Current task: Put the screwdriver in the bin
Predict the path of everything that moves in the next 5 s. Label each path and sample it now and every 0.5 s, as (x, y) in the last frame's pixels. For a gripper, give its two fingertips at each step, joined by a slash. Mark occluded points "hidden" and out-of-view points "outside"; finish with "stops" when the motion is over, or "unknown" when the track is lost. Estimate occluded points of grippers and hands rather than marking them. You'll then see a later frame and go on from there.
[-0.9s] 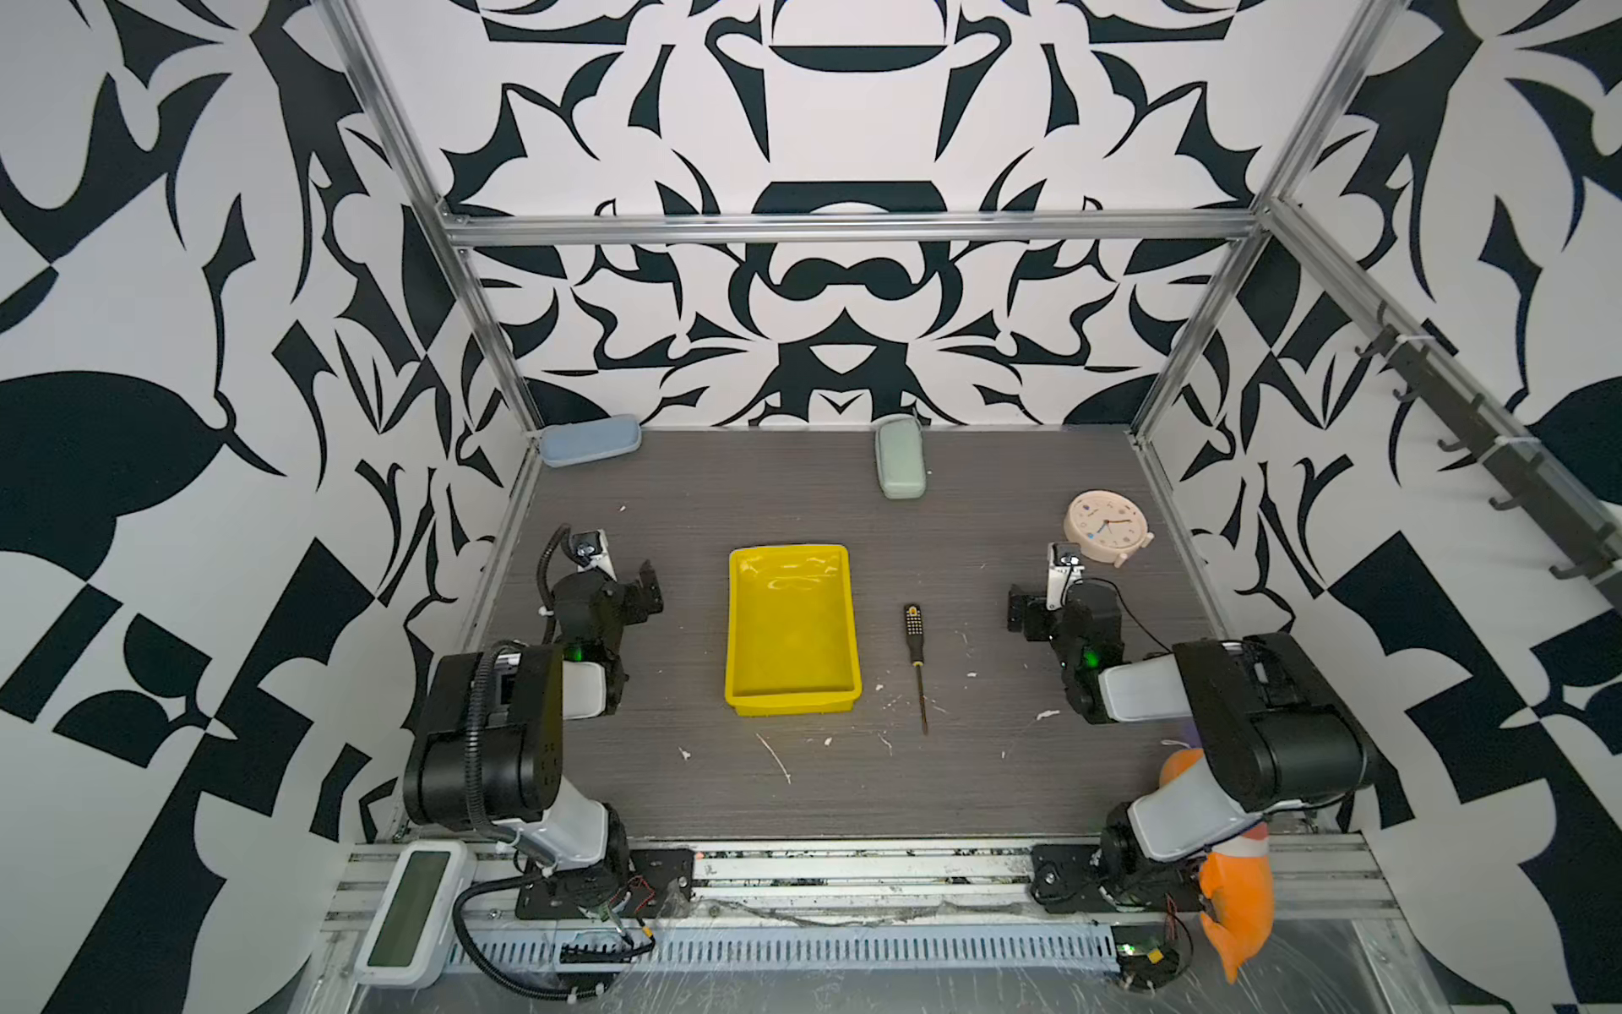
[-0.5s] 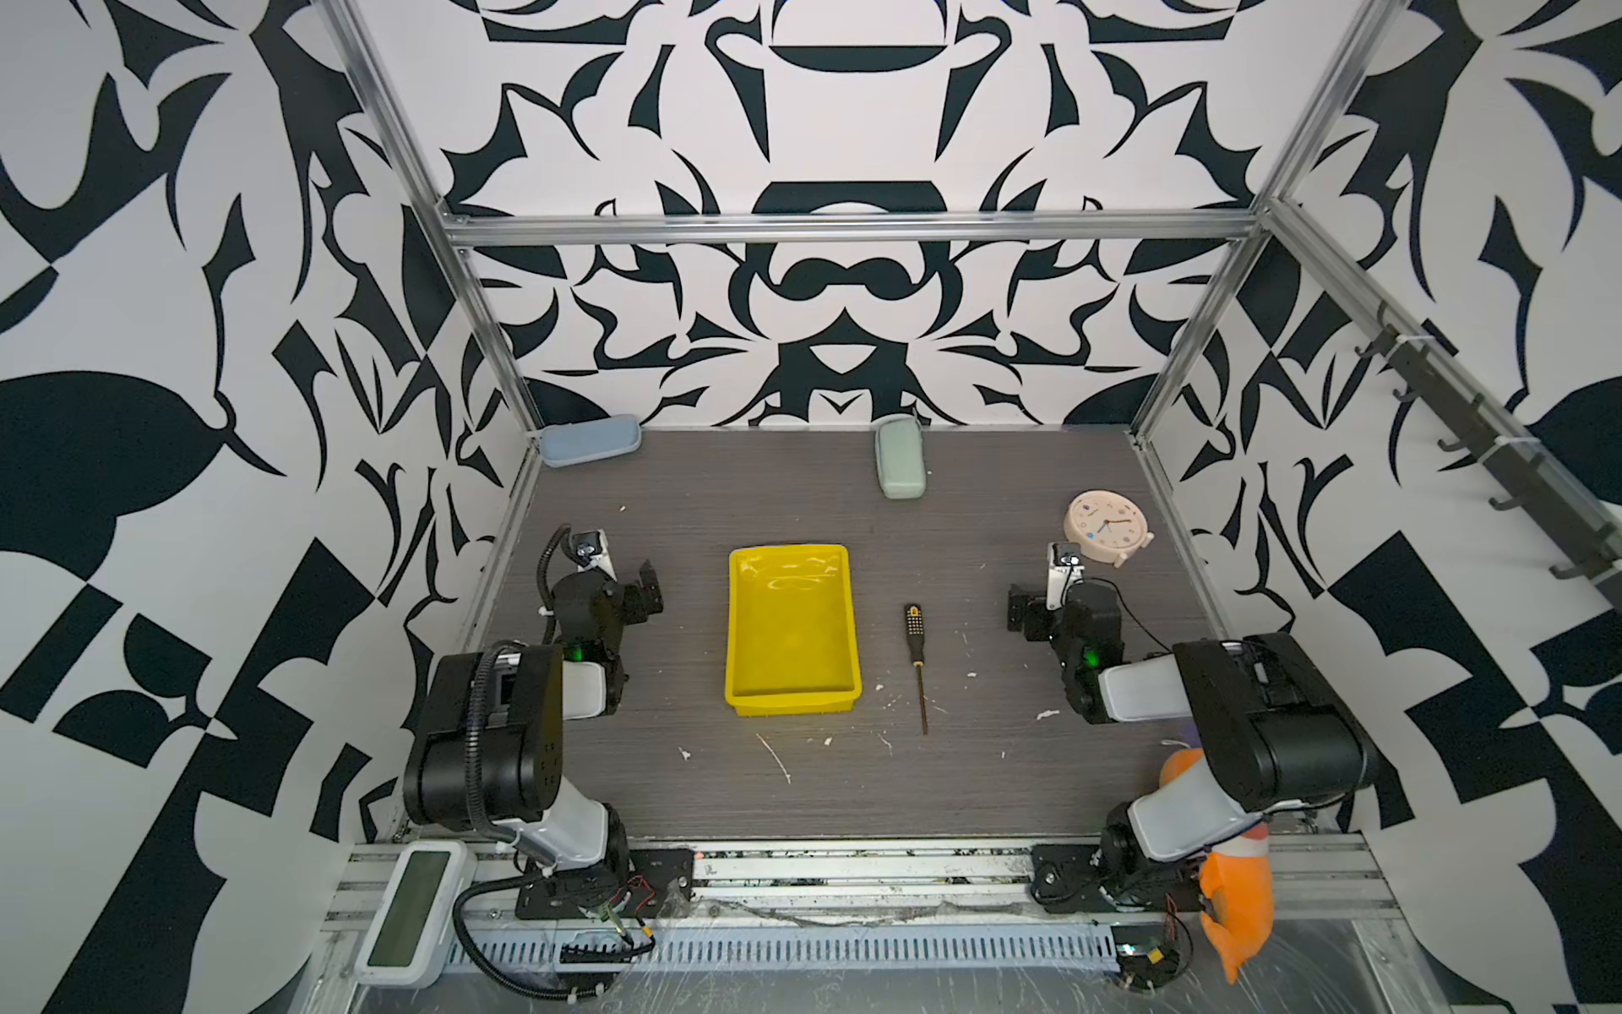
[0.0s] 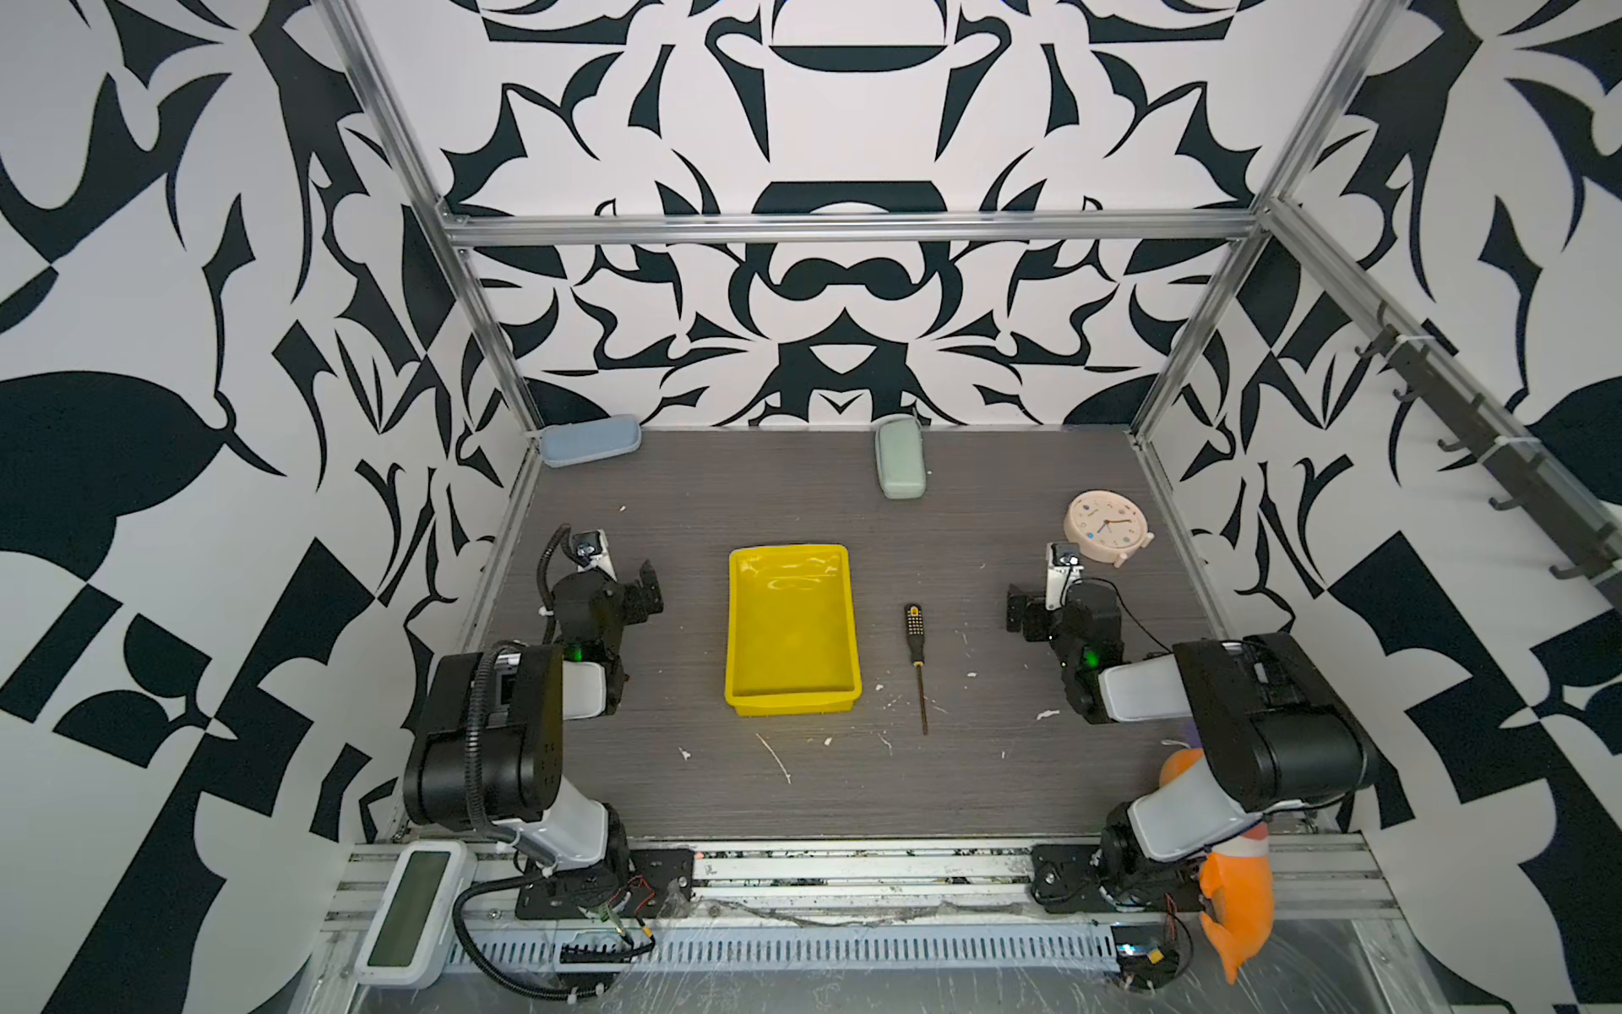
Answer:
right gripper: (1014, 588)/(1011, 626) (1014, 588)/(1011, 626) (1033, 592)/(1023, 633) (1059, 560)/(1044, 606) (1065, 568)/(1062, 606) (1063, 585)/(1060, 621) (968, 613)/(965, 651) (930, 623)/(930, 663) (912, 615)/(914, 654) (914, 618)/(917, 653) (933, 622)/(936, 656)

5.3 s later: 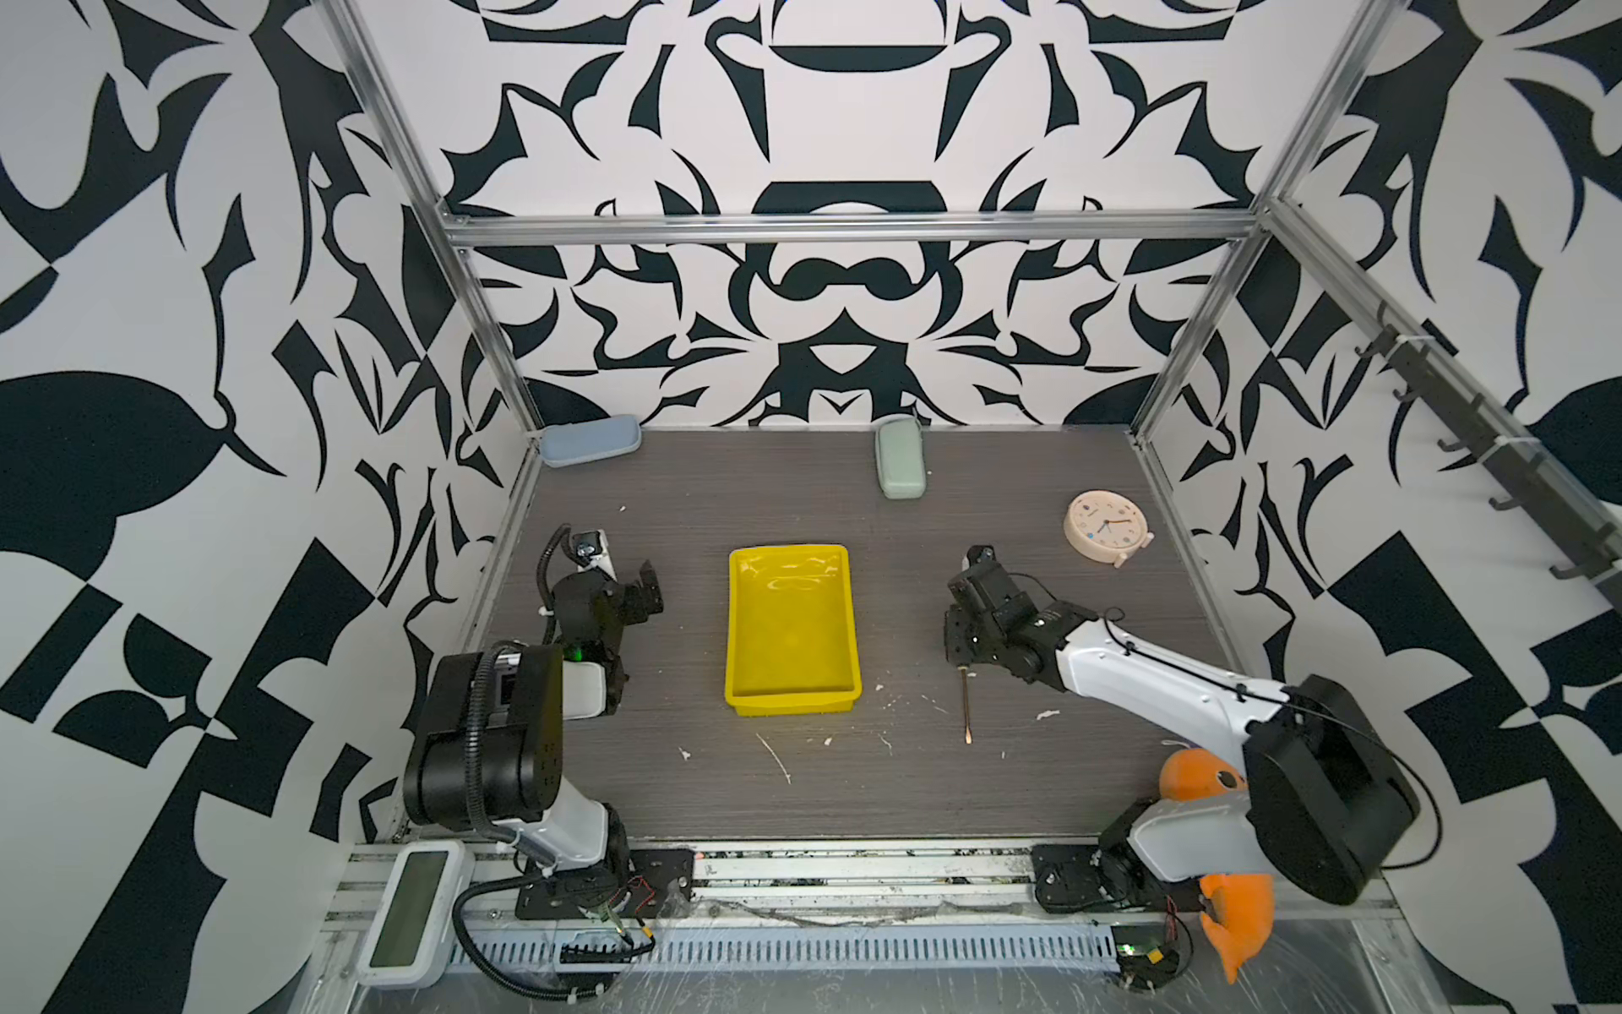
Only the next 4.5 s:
black and yellow screwdriver: (963, 669) (949, 668) (943, 670) (937, 669) (908, 640) (833, 625) (792, 632) stops
right gripper: (953, 624)/(956, 659) (934, 619)/(943, 658) (922, 620)/(935, 660) (912, 623)/(925, 663) (892, 603)/(897, 637) (823, 590)/(825, 620) (851, 573)/(850, 607) (969, 557)/(966, 596) (1021, 605)/(1022, 640) (1021, 588)/(1019, 624)

